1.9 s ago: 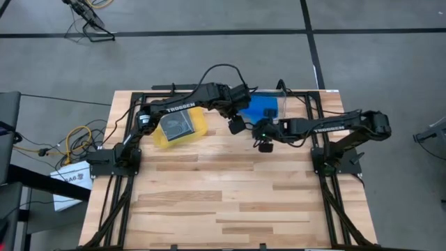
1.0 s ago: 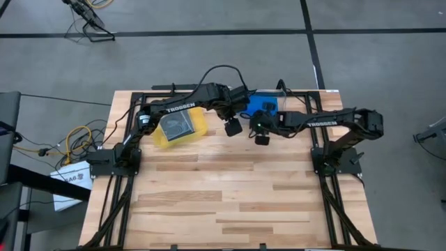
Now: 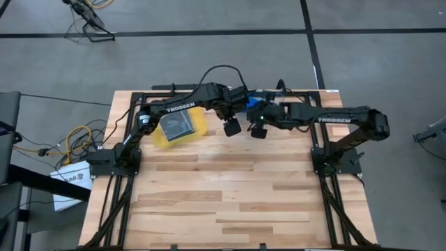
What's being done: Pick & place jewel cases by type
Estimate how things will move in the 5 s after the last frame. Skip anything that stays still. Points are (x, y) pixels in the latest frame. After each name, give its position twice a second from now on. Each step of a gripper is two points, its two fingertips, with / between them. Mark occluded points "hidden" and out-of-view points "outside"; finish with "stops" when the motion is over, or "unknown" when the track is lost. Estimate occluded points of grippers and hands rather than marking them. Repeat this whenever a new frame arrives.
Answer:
robot's right gripper: (253, 112)/(253, 111) (256, 100)/(256, 99) (257, 97)/(257, 96) (259, 98)/(259, 97) (255, 110)/(255, 109) (257, 107)/(257, 107) (261, 110)/(260, 108) (265, 115)/(262, 106) (270, 118)/(270, 106) (267, 121)/(273, 110) (258, 127)/(262, 121)

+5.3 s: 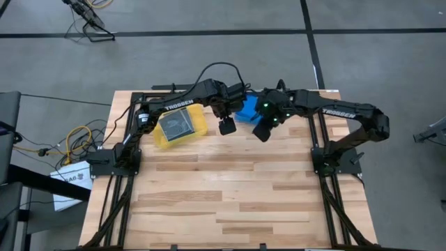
robot's left gripper: (225, 114)/(228, 124) (220, 113)/(222, 123) (220, 112)/(223, 121) (220, 112)/(223, 121) (219, 115)/(220, 125) (229, 110)/(228, 120) (220, 121)/(222, 129) (190, 124)/(193, 131) (173, 127)/(175, 134) (166, 131)/(169, 137) (164, 133)/(168, 138)
robot's right gripper: (259, 127)/(259, 127) (259, 130)/(259, 130) (261, 125)/(261, 125) (264, 119)/(264, 118) (261, 129)/(261, 129) (269, 133)/(269, 133) (278, 134)/(278, 134) (279, 130)/(279, 130) (275, 143)/(275, 143) (273, 149)/(273, 149) (271, 156)/(271, 156)

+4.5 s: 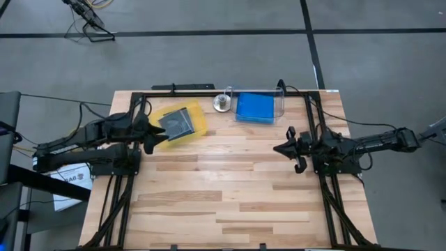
robot's right gripper: (273, 149)/(273, 149) (271, 156)/(271, 156) (272, 159)/(272, 159) stops

